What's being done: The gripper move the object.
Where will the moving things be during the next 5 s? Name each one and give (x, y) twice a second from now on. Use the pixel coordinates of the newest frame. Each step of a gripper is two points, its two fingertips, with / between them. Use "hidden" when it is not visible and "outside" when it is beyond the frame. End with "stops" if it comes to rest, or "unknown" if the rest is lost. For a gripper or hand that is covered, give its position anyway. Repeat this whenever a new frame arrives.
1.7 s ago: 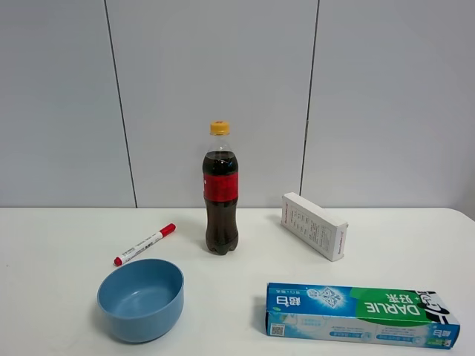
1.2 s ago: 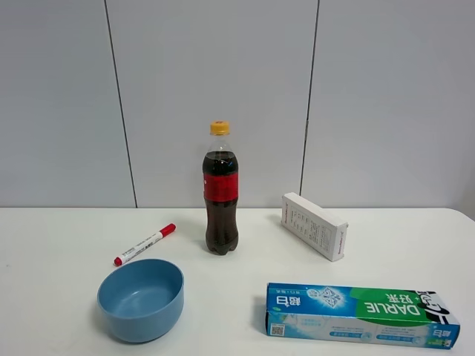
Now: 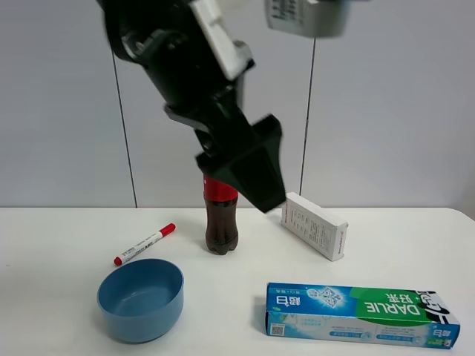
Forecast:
blue and green Darlie toothpaste box: (361, 314) (361, 314) (361, 314) (361, 314) (361, 314) (361, 314) (362, 314) (354, 218) (221, 67) (67, 27) (50, 152)
black robot gripper: (275, 208)/(269, 190) (349, 276)/(335, 250) (380, 317)/(363, 285) (345, 316)/(332, 283) (319, 329)/(310, 292) (308, 350)/(302, 312) (307, 338)/(302, 308) (327, 221)/(319, 203) (219, 53)/(219, 44) outside (54, 153)/(36, 147)

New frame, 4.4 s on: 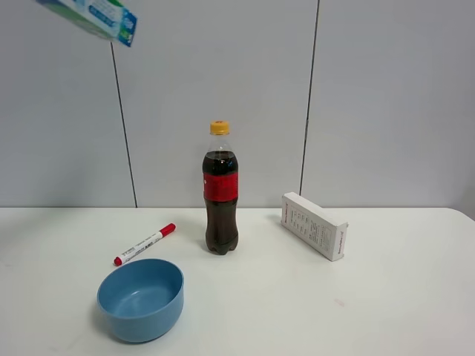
blue and green Darlie toothpaste box: (70, 1) (54, 127) (74, 201) (76, 237) (74, 251) (82, 269) (82, 273) stops
black robot gripper: outside (54, 153)/(36, 147) (79, 203)/(57, 198) (79, 242)/(55, 237) (77, 259)/(52, 254) (85, 284)/(53, 278) (94, 292)/(47, 283) (96, 251)/(46, 244) outside outside outside

